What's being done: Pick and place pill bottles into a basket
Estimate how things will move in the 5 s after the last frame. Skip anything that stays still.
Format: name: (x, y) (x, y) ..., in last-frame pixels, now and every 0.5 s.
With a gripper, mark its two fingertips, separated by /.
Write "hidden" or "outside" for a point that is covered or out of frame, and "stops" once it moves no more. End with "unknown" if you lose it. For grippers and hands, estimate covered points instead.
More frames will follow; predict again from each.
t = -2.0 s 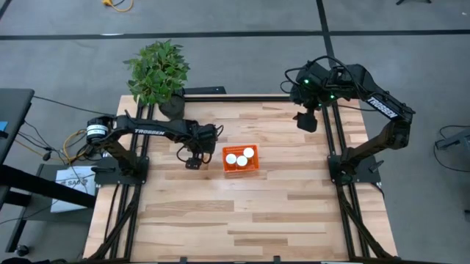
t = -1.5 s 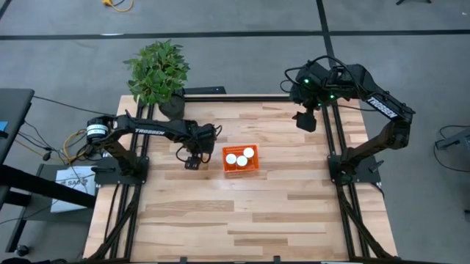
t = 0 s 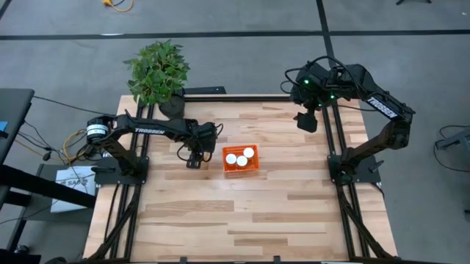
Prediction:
orange pill bottle with white cap: (206, 154) (209, 148) (212, 142) (219, 142) (228, 146) (238, 150) (239, 152) stops
robot's left gripper: (204, 150)/(202, 158) (204, 148)/(202, 157) (213, 136)/(212, 145) (223, 134)/(222, 144) (236, 138)/(233, 148) (240, 143)/(237, 152) (241, 142)/(238, 151) (240, 144)/(237, 153) stops

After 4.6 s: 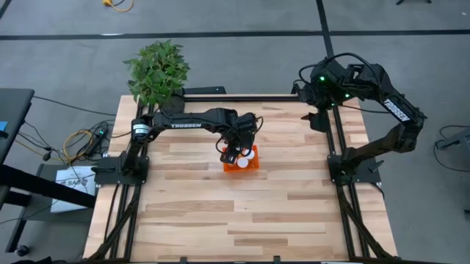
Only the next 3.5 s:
robot's left gripper: (241, 145)/(238, 154) (241, 144)/(238, 155) (232, 138)/(230, 150) (235, 120)/(235, 134) (214, 124)/(216, 138) (207, 134)/(208, 145) (200, 140)/(201, 149) (198, 142)/(199, 151)
robot's right gripper: (302, 119)/(302, 103) (302, 119)/(302, 103) (302, 118)/(303, 102) (310, 109)/(311, 91) (316, 118)/(318, 104) (313, 131)/(315, 117) (308, 137)/(310, 125) (298, 151)/(298, 139)

